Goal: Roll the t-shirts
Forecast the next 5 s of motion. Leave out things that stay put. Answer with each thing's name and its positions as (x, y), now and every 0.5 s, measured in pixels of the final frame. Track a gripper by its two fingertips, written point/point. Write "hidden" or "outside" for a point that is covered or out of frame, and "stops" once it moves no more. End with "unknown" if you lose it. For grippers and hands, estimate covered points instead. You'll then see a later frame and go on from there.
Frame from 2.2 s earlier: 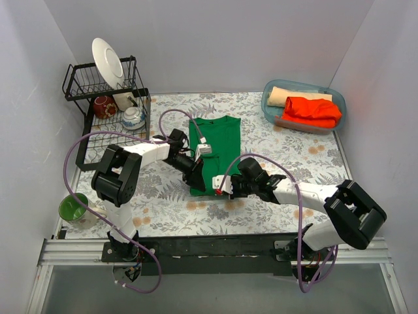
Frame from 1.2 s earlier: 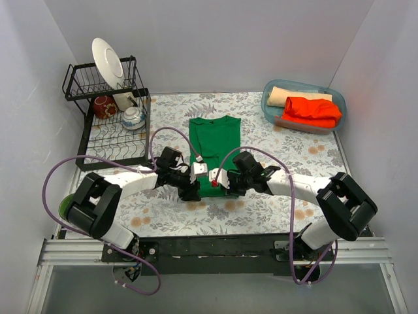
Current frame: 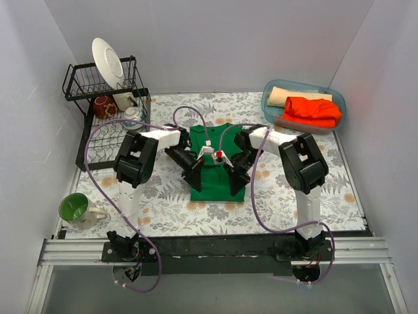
robot's left gripper: (201, 191)/(201, 191) (197, 187)/(197, 188) (191, 169)/(193, 179) (198, 184)/(197, 199) (198, 188)/(198, 195) (200, 187)/(200, 190) (200, 189)/(200, 190) (199, 188)/(199, 189) (198, 187)/(198, 188) (197, 186)/(197, 187) (195, 183)/(195, 184)
robot's right gripper: (232, 194)/(232, 194) (229, 190)/(229, 190) (228, 189)/(228, 189) (227, 188)/(227, 188) (227, 188)/(227, 188) (242, 170)/(243, 161) (231, 188)/(229, 174) (228, 191)/(226, 176) (227, 194)/(225, 178) (229, 192)/(228, 179) (229, 183)/(229, 183)

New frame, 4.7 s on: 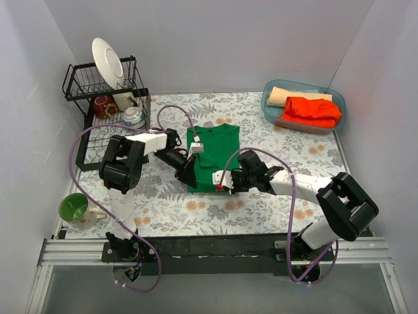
green t-shirt: (214, 159) (214, 165) (215, 168) (215, 168) (214, 167) (214, 167) (214, 166) (214, 168) (213, 171) (211, 172) (211, 176)
robot's left gripper: (197, 186)/(197, 187) (195, 184)/(195, 185) (197, 187)/(197, 187) (191, 189)/(193, 191) (201, 182)/(201, 199) (205, 185)/(204, 201) (206, 191)/(205, 196) (207, 193)/(207, 195) (207, 195)/(207, 196) (204, 192)/(204, 194) (197, 179)/(199, 190)
robot's right gripper: (230, 186)/(229, 184) (233, 190)/(232, 190) (234, 192)/(234, 192) (232, 190)/(232, 190) (232, 191)/(232, 191) (232, 191)/(232, 190) (232, 190)/(233, 190) (246, 180)/(247, 166) (234, 198)/(231, 180) (227, 190)/(227, 190) (227, 191)/(227, 191)

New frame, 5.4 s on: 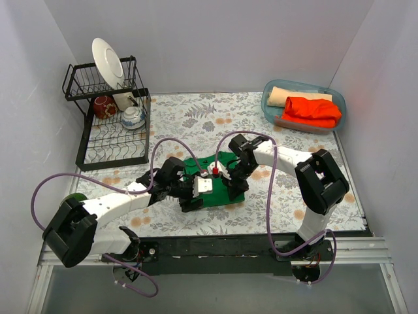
green t-shirt: (214, 181) (215, 186) (211, 195) (207, 199) (206, 198) (205, 197) (207, 193) (207, 190) (203, 192) (199, 194) (199, 193)
robot's left gripper: (202, 192)/(203, 208) (202, 202)/(202, 205) (199, 218)/(199, 220) (192, 218)/(191, 220) (190, 196)/(188, 209) (197, 209)/(195, 222) (199, 208)/(197, 218) (201, 205)/(200, 210) (200, 207)/(200, 211) (200, 207)/(200, 211) (196, 204)/(196, 208)
robot's right gripper: (229, 198)/(229, 198) (229, 200)/(229, 200) (230, 210)/(230, 210) (222, 211)/(222, 211) (218, 209)/(218, 209) (218, 207)/(218, 207) (217, 202)/(217, 202) (243, 187)/(243, 179) (232, 208)/(228, 186) (224, 216)/(218, 200) (217, 198)/(217, 197)

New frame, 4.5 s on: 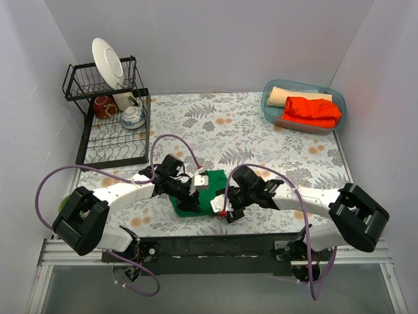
green t-shirt: (199, 194) (199, 193) (208, 202) (205, 212) (204, 208) (205, 200) (210, 195) (213, 191) (214, 190) (215, 189) (219, 195)
robot's left gripper: (200, 207)/(200, 211) (196, 204)/(196, 208) (199, 209)/(198, 213) (191, 218)/(190, 221) (182, 212)/(184, 218) (179, 184)/(186, 192) (175, 158)/(183, 168) (194, 201)/(191, 217) (200, 191)/(198, 208) (201, 194)/(199, 203) (206, 195)/(206, 197)
robot's right gripper: (224, 215)/(218, 200) (217, 198)/(217, 197) (226, 207)/(225, 206) (218, 215)/(217, 214) (216, 213)/(216, 212) (218, 204)/(218, 204) (221, 201)/(221, 201) (223, 196)/(223, 196) (223, 196)/(223, 196) (222, 195)/(222, 195) (228, 187)/(229, 187)

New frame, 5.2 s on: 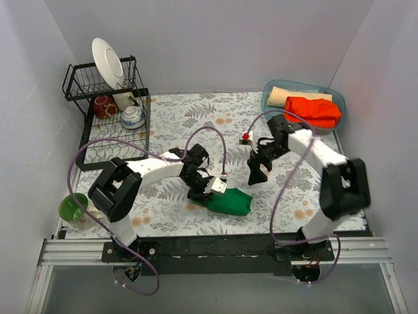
green t-shirt: (221, 200) (215, 205) (216, 201) (219, 195) (222, 193) (226, 192) (231, 190) (235, 190) (236, 189) (236, 190) (232, 188)
robot's left gripper: (207, 204)/(206, 206) (205, 209)/(205, 211) (205, 210)/(205, 211) (199, 182)/(201, 188) (215, 183)/(215, 199) (222, 184)/(220, 201) (232, 186)/(229, 197) (237, 184)/(236, 193) (237, 184)/(236, 192) (237, 184)/(236, 193) (232, 183)/(233, 193)
robot's right gripper: (247, 183)/(249, 169) (235, 214)/(232, 192) (233, 215)/(231, 200) (234, 199)/(234, 198) (236, 197)/(236, 196) (238, 199)/(238, 199) (244, 190)/(244, 189) (253, 186)/(257, 165) (244, 196)/(249, 175) (240, 201)/(245, 181) (238, 190)/(238, 187)

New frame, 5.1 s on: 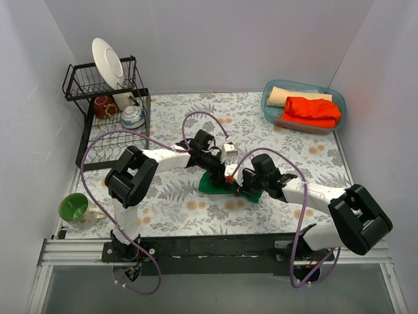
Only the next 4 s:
green t-shirt: (231, 187) (255, 136) (299, 105) (305, 111) (302, 115) stops
robot's left gripper: (228, 178)/(231, 188) (190, 90)/(201, 105) (176, 111)/(187, 122) (176, 120)/(187, 129) (178, 116)/(189, 126) (179, 116)/(190, 126) (173, 118)/(188, 132) (171, 125)/(186, 140) (167, 138)/(184, 147)
robot's right gripper: (237, 189)/(237, 185) (262, 139)/(264, 135) (307, 107)/(309, 104) (310, 112)/(311, 108) (309, 119)/(310, 115) (315, 126)/(319, 107) (285, 141)/(296, 120) (295, 143)/(308, 135) (259, 144)/(273, 130)

